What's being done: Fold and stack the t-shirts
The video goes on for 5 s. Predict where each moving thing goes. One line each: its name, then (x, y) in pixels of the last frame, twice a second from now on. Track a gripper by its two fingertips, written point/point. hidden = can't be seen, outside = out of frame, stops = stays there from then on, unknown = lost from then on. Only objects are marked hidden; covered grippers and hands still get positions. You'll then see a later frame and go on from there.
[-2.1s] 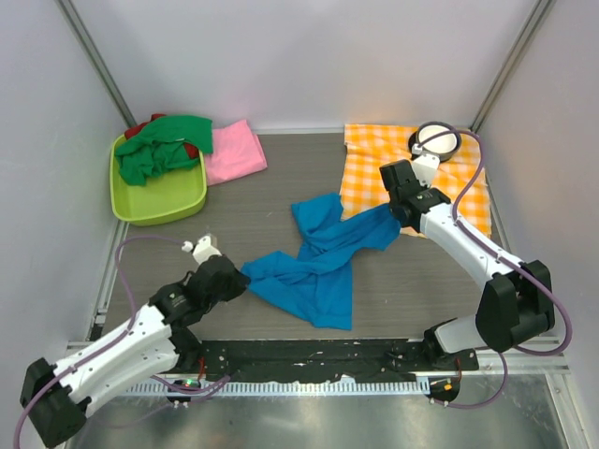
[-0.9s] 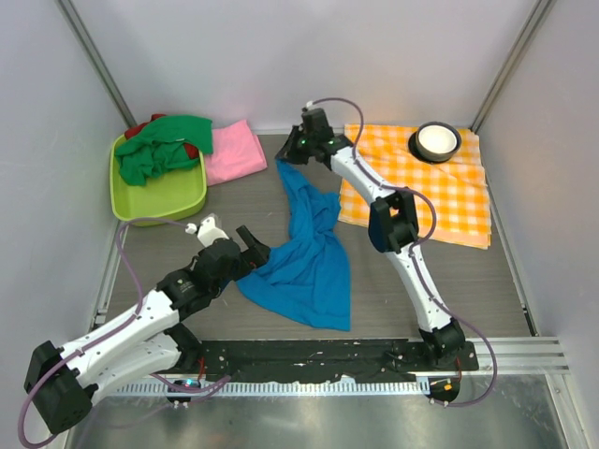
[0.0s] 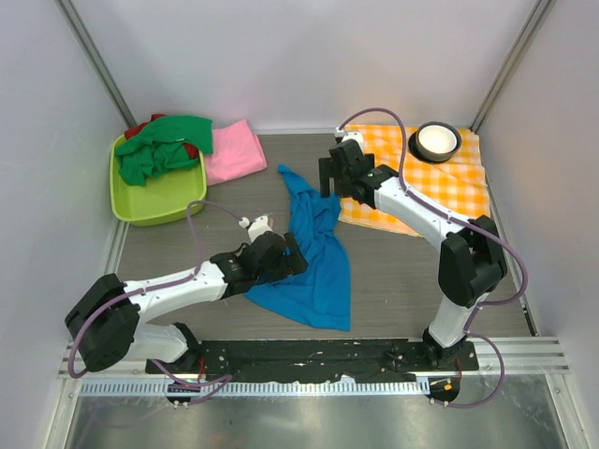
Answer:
blue t-shirt: (306, 261) (306, 261) (306, 261) (306, 261) (306, 261) (304, 261) (301, 261) (300, 260) (303, 265) (306, 290) (303, 303)
robot's left gripper: (277, 271)/(305, 262) (262, 258)/(293, 251) (251, 256)/(279, 253) (254, 261)/(276, 259) (253, 265)/(272, 263) (257, 266)/(257, 266) (211, 239)/(211, 239) (200, 262)/(200, 262) (200, 261)/(200, 261) (201, 260)/(201, 260) (201, 256)/(201, 256)
robot's right gripper: (328, 188)/(359, 185) (330, 197)/(361, 193) (331, 201)/(360, 198) (331, 201)/(360, 198) (330, 201)/(359, 198) (332, 203)/(358, 200) (326, 206)/(353, 203) (312, 225)/(338, 220) (326, 224)/(326, 224) (349, 278)/(350, 278) (322, 219)/(355, 222)

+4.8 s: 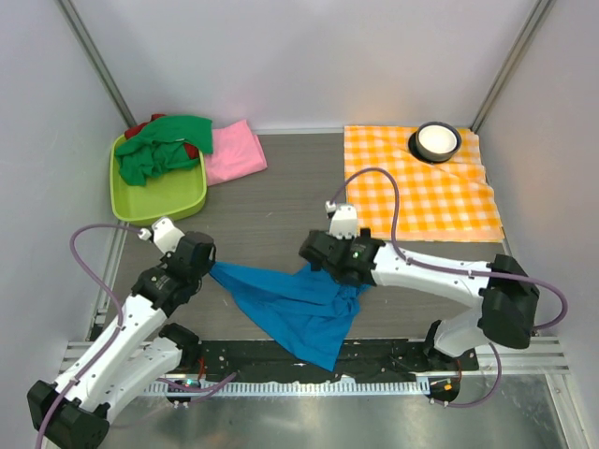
blue t-shirt: (300, 306) (307, 297) (309, 295) (309, 295) (302, 249) (298, 204) (291, 275) (314, 337) (326, 316) (322, 297) (319, 273)
robot's left gripper: (200, 257)/(200, 257) (203, 252)/(203, 252) (206, 250)/(206, 250) (208, 248)/(208, 248) (205, 221)/(205, 221) (165, 163)/(165, 163) (1, 244)/(1, 244) (120, 196)/(120, 196) (227, 222)/(227, 222) (226, 210)/(226, 210) (209, 175)/(210, 175)
robot's right gripper: (323, 256)/(357, 255) (337, 197)/(361, 199) (330, 204)/(351, 203) (344, 213)/(347, 212) (357, 188)/(357, 188) (405, 108)/(406, 108) (543, 140)/(543, 140) (495, 137)/(495, 136) (377, 161)/(377, 161) (378, 158)/(378, 158) (377, 136)/(377, 136)

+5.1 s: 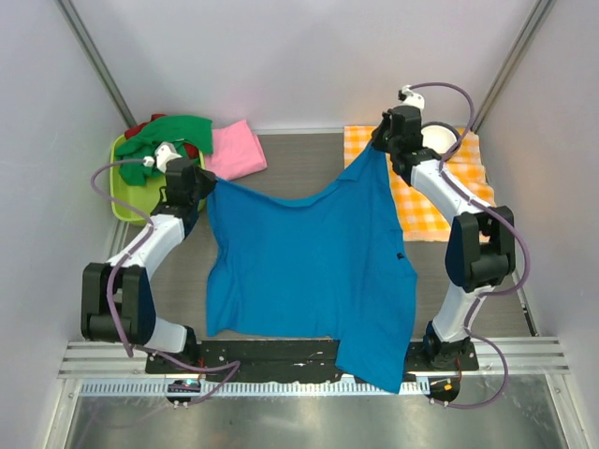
blue t-shirt: (318, 265) (314, 250) (312, 242) stops
robot's left gripper: (212, 174)/(212, 174) (215, 158)/(215, 157) (196, 175)/(214, 152) (219, 201)/(241, 179) (215, 232)/(238, 211) (216, 235)/(240, 215) (218, 235)/(241, 216) (218, 235)/(242, 215) (216, 236)/(240, 217) (205, 268)/(232, 248) (195, 301)/(221, 279)
robot's right gripper: (375, 134)/(375, 134) (363, 123)/(363, 123) (345, 125)/(370, 133) (356, 157)/(385, 165) (368, 171)/(396, 179) (376, 159)/(395, 164) (375, 174)/(385, 176) (386, 176)/(387, 176) (387, 177)/(411, 184) (363, 238)/(394, 243) (353, 270)/(382, 274)

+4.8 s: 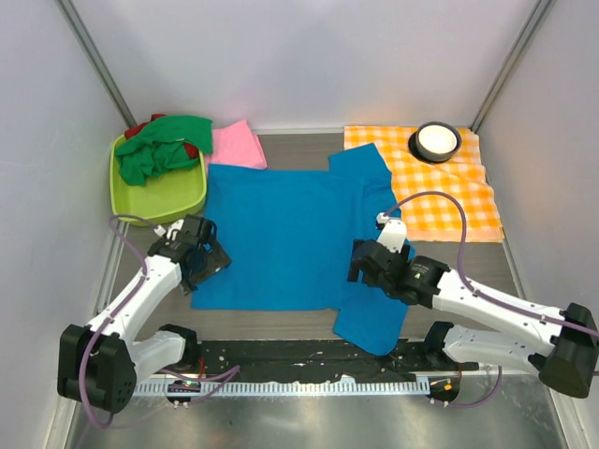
blue t-shirt: (312, 242) (312, 242) (312, 242) (312, 242) (313, 242) (314, 241) (314, 241) (314, 241) (314, 237) (312, 229) (309, 222)
robot's left gripper: (197, 286)/(224, 266) (194, 311)/(218, 288) (191, 311)/(209, 292) (199, 300)/(199, 300) (203, 284)/(204, 284) (211, 273)/(211, 273) (213, 270)/(214, 270) (213, 268)/(213, 268) (209, 267)/(209, 267) (206, 251)/(206, 251) (202, 248)/(202, 248)
robot's right gripper: (353, 267)/(384, 271) (355, 270)/(384, 274) (359, 273)/(387, 276) (360, 274)/(388, 278) (358, 298)/(385, 300) (372, 326)/(396, 329) (377, 345)/(398, 349) (387, 351)/(389, 351) (380, 328)/(380, 328) (377, 285)/(377, 285) (396, 257)/(396, 257)

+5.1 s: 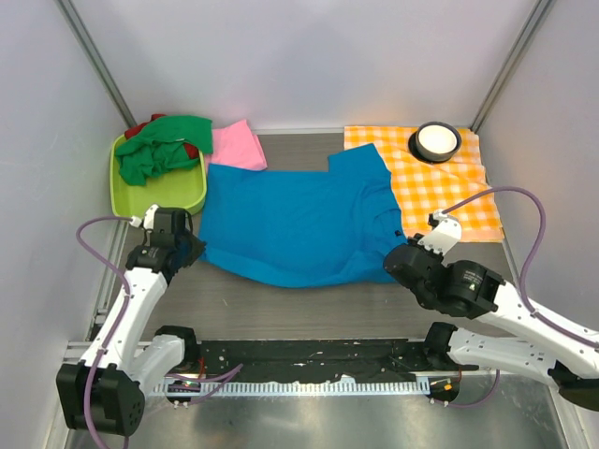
robot's left gripper: (201, 248)/(201, 248) (196, 247)/(196, 247) (194, 245)/(194, 245) (194, 239)/(194, 239) (202, 235)/(202, 235) (205, 229)/(205, 229) (205, 230)/(205, 229) (204, 227)/(204, 227) (197, 240)/(213, 217) (218, 250)/(243, 230) (226, 250)/(251, 233)
robot's right gripper: (398, 257)/(398, 257) (411, 253)/(412, 253) (408, 235)/(408, 235) (406, 218)/(406, 218) (398, 212)/(398, 212) (394, 209)/(394, 209) (386, 198)/(386, 198) (381, 184)/(381, 184) (385, 202)/(414, 213) (385, 232)/(417, 243) (377, 238)/(407, 247)

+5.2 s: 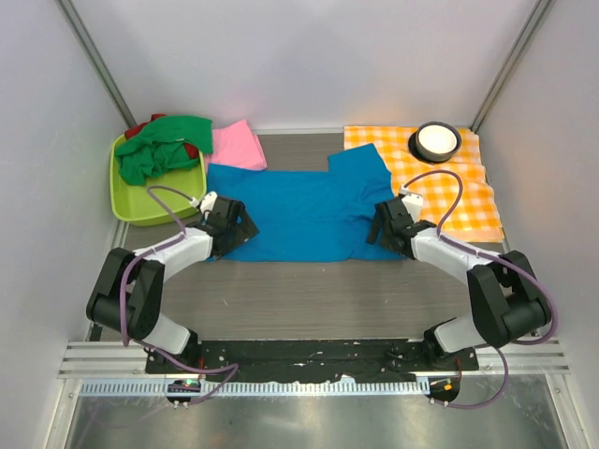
blue t-shirt: (307, 210) (309, 218) (305, 233) (303, 241) stops
robot's left gripper: (227, 249)/(252, 232) (224, 257)/(248, 238) (220, 285)/(245, 265) (217, 274)/(243, 254) (230, 259)/(257, 242) (228, 257)/(253, 238) (226, 257)/(252, 238) (228, 259)/(253, 241) (227, 260)/(253, 242) (228, 259)/(254, 241) (235, 280)/(264, 267)
robot's right gripper: (377, 239)/(406, 248) (383, 252)/(412, 264) (387, 277)/(418, 289) (366, 242)/(398, 253) (333, 221)/(349, 224) (334, 225)/(349, 227) (343, 229)/(343, 229) (337, 221)/(338, 221) (325, 230)/(333, 230) (337, 213)/(371, 216) (347, 270)/(379, 271)

